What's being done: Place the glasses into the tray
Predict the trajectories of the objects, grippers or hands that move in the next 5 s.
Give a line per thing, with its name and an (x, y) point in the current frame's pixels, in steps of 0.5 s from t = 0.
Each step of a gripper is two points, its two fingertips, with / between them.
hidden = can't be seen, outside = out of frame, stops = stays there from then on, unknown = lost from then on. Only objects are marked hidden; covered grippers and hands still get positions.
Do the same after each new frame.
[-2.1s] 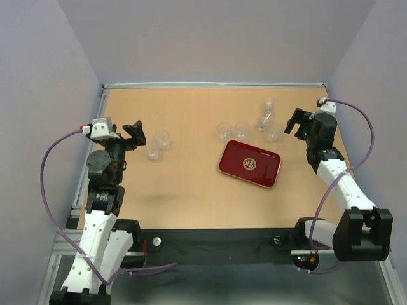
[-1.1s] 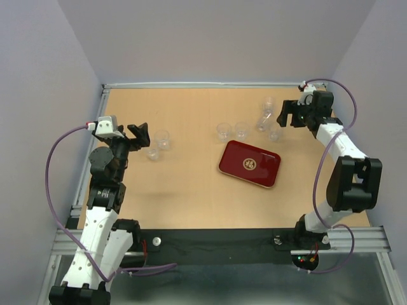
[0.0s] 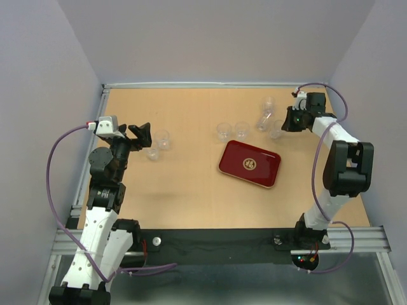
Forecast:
clear glass tumbler: (277, 129) (257, 138) (240, 146) (235, 149) stops
clear glass tumbler: (153, 151) (153, 151) (153, 151) (153, 151) (153, 151) (153, 151) (153, 151) (153, 151) (153, 149) (163, 147) (198, 159)
robot's left gripper: (126, 124)/(148, 123) (126, 124)/(148, 123) (126, 124)/(148, 123) (126, 124)/(148, 123) (126, 124)/(148, 123) (130, 124)/(152, 123) (138, 140)/(151, 133) (140, 151)/(147, 145) (146, 154)/(146, 154) (155, 148)/(155, 148) (194, 157)/(194, 157)
robot's right gripper: (283, 128)/(283, 128) (259, 135)/(259, 134) (241, 144)/(242, 143) (237, 143)/(238, 143) (236, 144)/(241, 139) (243, 142)/(249, 135) (269, 141)/(278, 136) (275, 138)/(285, 134) stops

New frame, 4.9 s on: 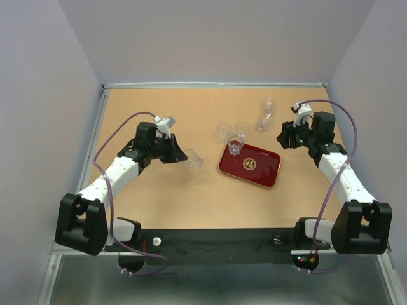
clear glass tumbler: (193, 159) (216, 161) (226, 158) stops
clear glass tumbler: (242, 132) (242, 132) (242, 132) (242, 132) (242, 132) (242, 132) (242, 132) (242, 132) (244, 130) (248, 126) (251, 123)
robot's left gripper: (186, 157)/(186, 157) (210, 157)/(210, 157) (221, 155)/(221, 155) (222, 152)/(223, 152) (221, 150)/(227, 152) (207, 132)/(223, 138) (169, 132)/(191, 139) (159, 133)/(181, 139) stops
robot's right gripper: (277, 138)/(286, 134) (277, 138)/(287, 134) (277, 138)/(287, 134) (277, 137)/(287, 134) (277, 137)/(287, 134) (268, 143)/(277, 137) (251, 126)/(260, 123) (245, 127)/(255, 125) (248, 126)/(252, 125) (251, 123)/(252, 123) (254, 115)/(255, 115)

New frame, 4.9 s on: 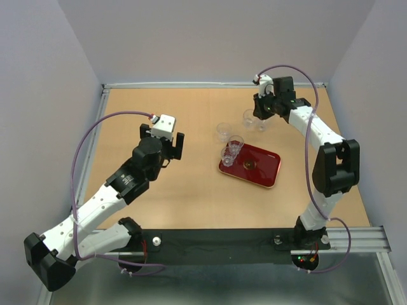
clear glass tumbler: (251, 119) (251, 137) (252, 142) (250, 147) stops
robot's left gripper: (157, 133)/(179, 139) (157, 133)/(179, 139) (157, 133)/(179, 139) (157, 133)/(179, 139) (157, 133)/(179, 139) (157, 133)/(179, 139) (162, 133)/(183, 140) (191, 134)/(209, 138) (210, 134)/(223, 131) (210, 134)/(223, 131) (213, 132)/(214, 131)
robot's right gripper: (254, 114)/(254, 114) (254, 131)/(255, 131) (255, 136)/(255, 136) (253, 141)/(253, 141) (252, 143)/(253, 143) (250, 145)/(252, 143) (253, 138)/(258, 134) (274, 138)/(280, 133) (277, 139)/(284, 135) (280, 137)/(287, 133) (281, 137)/(288, 133)

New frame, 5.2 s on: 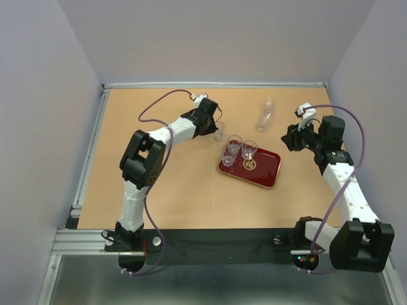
clear glass tumbler: (218, 131) (208, 133) (212, 143) (233, 160) (247, 163) (248, 163) (246, 163) stops
robot's left gripper: (211, 130)/(211, 130) (195, 122)/(196, 122) (207, 139)/(207, 139) (229, 155)/(229, 155) (245, 154)/(245, 155) (245, 156)/(245, 156) (244, 157)/(244, 157) (243, 156)/(244, 157) (242, 155)/(244, 157) (242, 154)/(245, 157) (242, 148)/(245, 152)

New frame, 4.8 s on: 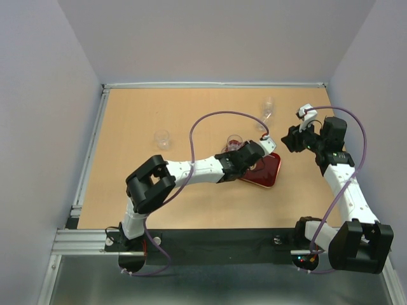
clear glass tumbler: (163, 140) (163, 140) (163, 140) (163, 140) (163, 140) (165, 138) (172, 134) (202, 145) (236, 144) (260, 149) (269, 151)
robot's left gripper: (242, 152)/(245, 156) (241, 140)/(247, 146) (192, 122)/(211, 126) (150, 128)/(165, 118) (153, 140)/(163, 131) (159, 142)/(160, 140) (164, 137)/(164, 137) (196, 143)/(196, 143) (234, 139)/(234, 139) (258, 143)/(258, 143) (264, 148)/(264, 148)
robot's right gripper: (281, 138)/(288, 134) (281, 138)/(288, 134) (281, 138)/(288, 134) (281, 138)/(288, 134) (281, 138)/(289, 134) (281, 138)/(289, 134) (282, 138)/(289, 134) (282, 138)/(289, 134) (287, 137)/(295, 133) (295, 134)/(305, 132) (298, 133)/(308, 131)

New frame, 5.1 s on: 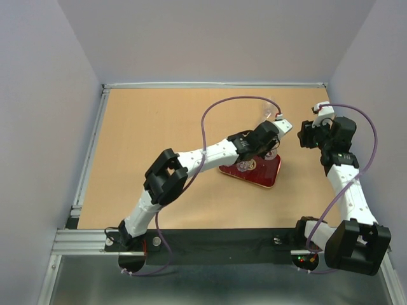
robot's left gripper: (265, 147)/(265, 147) (263, 150)/(263, 150) (262, 147)/(264, 149) (262, 145)/(265, 148) (249, 131)/(259, 139) (194, 121)/(214, 128) (160, 129)/(183, 135) (155, 128)/(179, 133) stops
robot's right gripper: (298, 133)/(308, 131) (299, 132)/(309, 130) (299, 132)/(309, 130) (300, 132)/(310, 130) (299, 132)/(309, 130) (280, 137)/(294, 134) (267, 114)/(280, 119) (263, 114)/(277, 123) (262, 115)/(276, 125) (263, 117)/(274, 125) (270, 116)/(281, 124)

